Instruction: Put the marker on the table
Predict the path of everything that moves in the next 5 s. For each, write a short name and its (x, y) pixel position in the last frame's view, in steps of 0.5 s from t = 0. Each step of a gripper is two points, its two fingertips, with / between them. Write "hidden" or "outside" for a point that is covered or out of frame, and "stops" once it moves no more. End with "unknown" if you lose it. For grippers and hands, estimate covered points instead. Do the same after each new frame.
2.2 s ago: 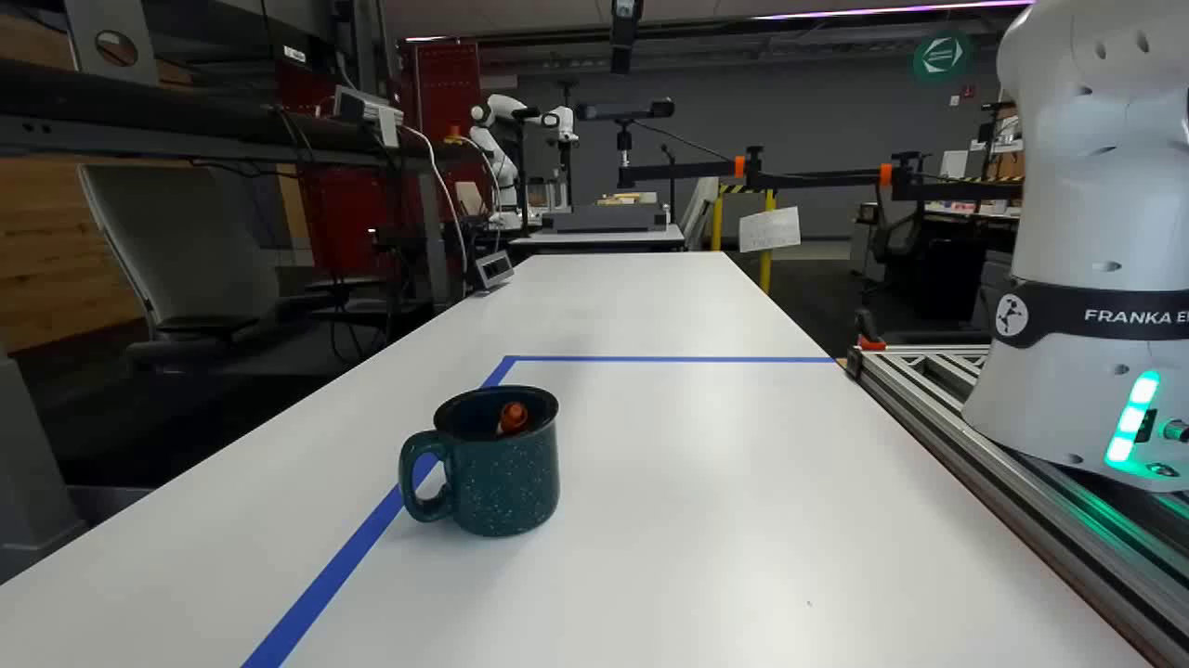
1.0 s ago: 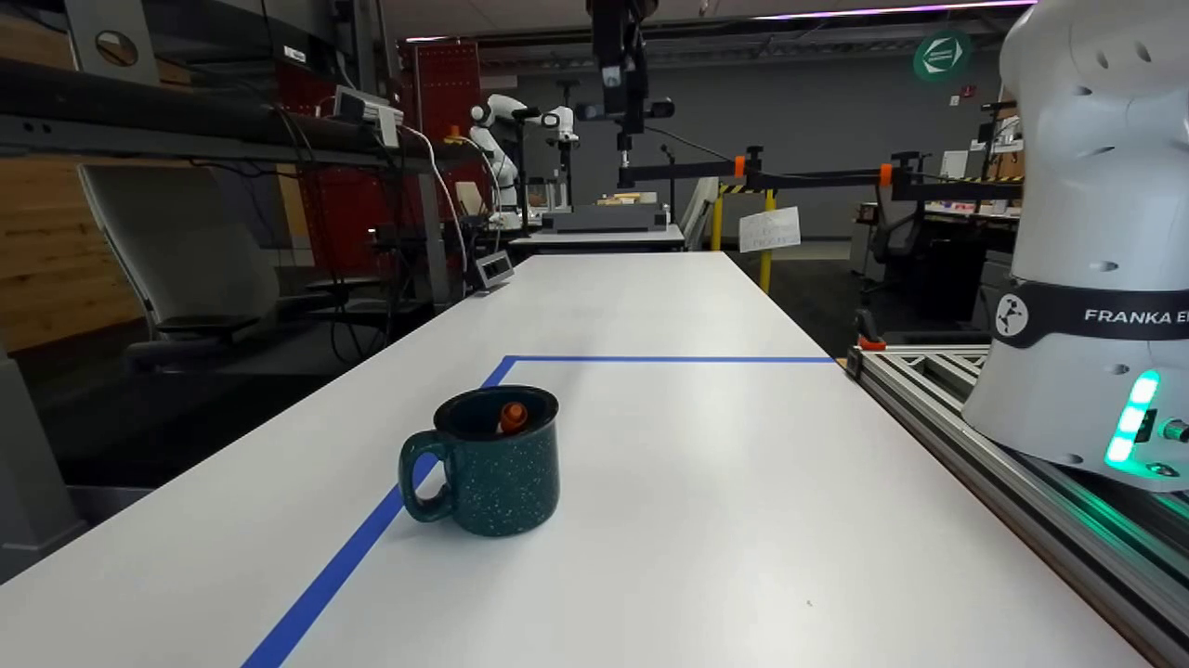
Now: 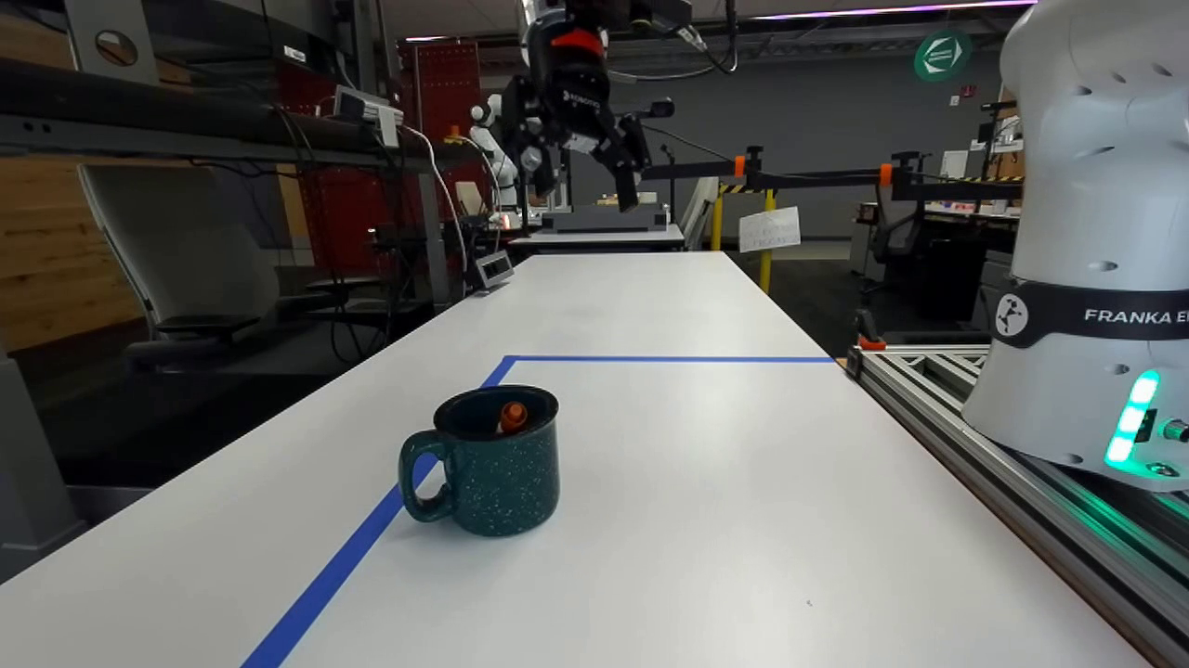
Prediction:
marker with red cap: (500, 447) (500, 447) (500, 447) (500, 447) (500, 447) (500, 447) (500, 447) (500, 447) (500, 447) (498, 445) (493, 410)
gripper: (629, 211)/(553, 198) (599, 244)/(503, 233) (581, 292)/(483, 287) (565, 327)/(465, 328) (554, 371)/(460, 379) (542, 391)/(458, 401) (527, 399)/(461, 407) (525, 408)/(472, 415) (527, 420)/(485, 426) (527, 432)/(499, 438) (510, 413)/(488, 416)

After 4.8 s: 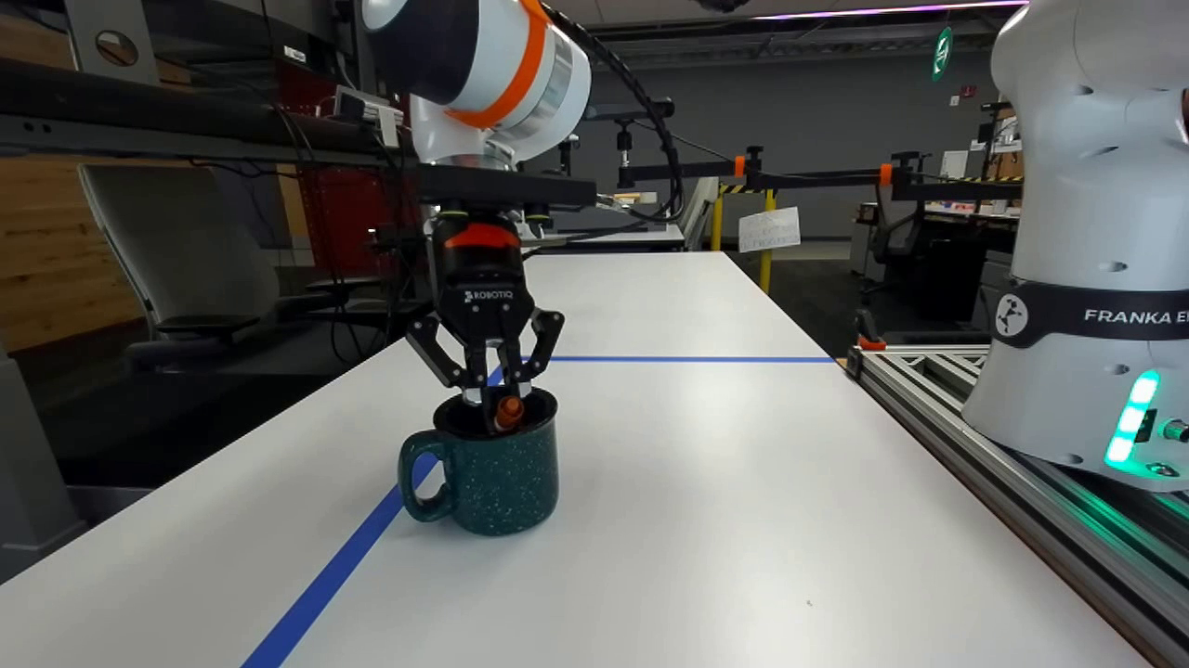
marker with red cap: (496, 442) (487, 363) (534, 333) (586, 306) (621, 349) (638, 382) (643, 402) (616, 426) (568, 448) (542, 456) (544, 456)
gripper: (517, 429)/(496, 432) (506, 361)/(484, 363) (554, 275)/(535, 276) (599, 302)/(582, 302) (633, 350)/(617, 351) (651, 385)/(636, 387) (657, 407)/(643, 410) (669, 408)/(628, 418) (681, 378)/(621, 397) (686, 326)/(651, 342) (685, 296)/(667, 305)

